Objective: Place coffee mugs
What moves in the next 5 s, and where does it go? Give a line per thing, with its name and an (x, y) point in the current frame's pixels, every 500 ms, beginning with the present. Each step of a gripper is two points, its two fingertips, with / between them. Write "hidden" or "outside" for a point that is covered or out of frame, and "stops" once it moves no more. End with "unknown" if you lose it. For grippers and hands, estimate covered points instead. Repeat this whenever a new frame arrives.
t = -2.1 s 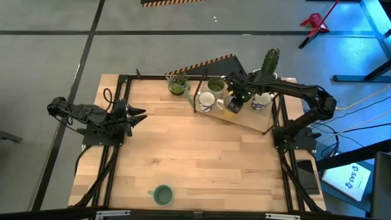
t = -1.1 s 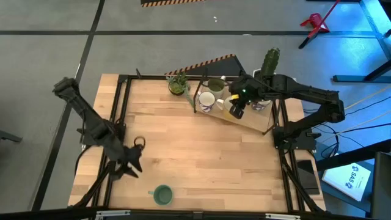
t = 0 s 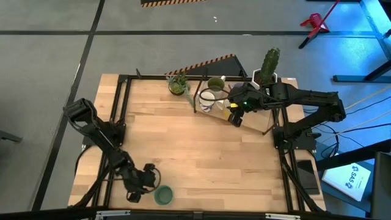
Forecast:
teal green mug: (163, 195) (178, 193) (178, 193) (178, 193) (188, 188) (200, 182) (202, 181) (202, 181) (202, 181) hidden hidden
robot's left gripper: (155, 189)/(152, 194) (174, 174)/(172, 180) (156, 184)/(153, 189) (160, 197)/(159, 199) (179, 195)/(179, 196) (201, 161)/(201, 161) (190, 156)/(190, 156) (168, 144)/(168, 144) (162, 146)/(162, 146) stops
robot's right gripper: (227, 107)/(230, 102) (227, 108)/(229, 103) (227, 115)/(229, 110) (227, 116)/(229, 110) (227, 115)/(229, 110) (227, 120)/(230, 115) (205, 161)/(205, 156) (202, 171)/(202, 166) (201, 174)/(201, 169) (202, 173)/(202, 172) (232, 144)/(232, 144)

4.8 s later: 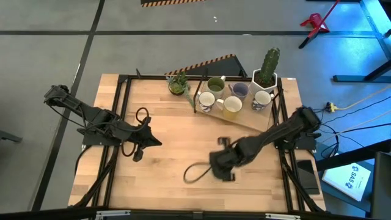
teal green mug: hidden (249, 134) (250, 130) (254, 121) (256, 118) stops
robot's left gripper: (161, 144)/(161, 144) (162, 144)/(162, 144) (162, 142)/(162, 142) (162, 142)/(162, 142) (162, 142)/(162, 142) (162, 140)/(162, 140) (163, 138)/(163, 138) (163, 138)/(163, 138) (163, 138)/(163, 138) (160, 135)/(159, 136) (133, 114)/(133, 115)
robot's right gripper: (217, 161)/(217, 161) (247, 131)/(247, 131) (252, 125)/(252, 125) (257, 115)/(257, 115) (257, 116)/(257, 116) (261, 116)/(261, 116) (262, 114)/(262, 114) (262, 111)/(262, 111) (262, 111)/(264, 110) (259, 104)/(263, 101) (250, 110)/(251, 103)

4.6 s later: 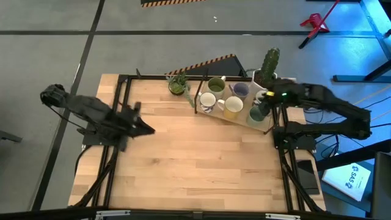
robot's left gripper: (155, 131)/(155, 132) (129, 111)/(128, 113) (120, 109)/(120, 110) (129, 119)/(128, 120) (147, 132)/(146, 133) stops
robot's right gripper: (258, 99)/(262, 96) (251, 110)/(252, 103) (268, 112)/(269, 105) (263, 116)/(265, 110) (255, 126)/(256, 121) (251, 130)/(253, 125) (250, 131)/(252, 126) stops

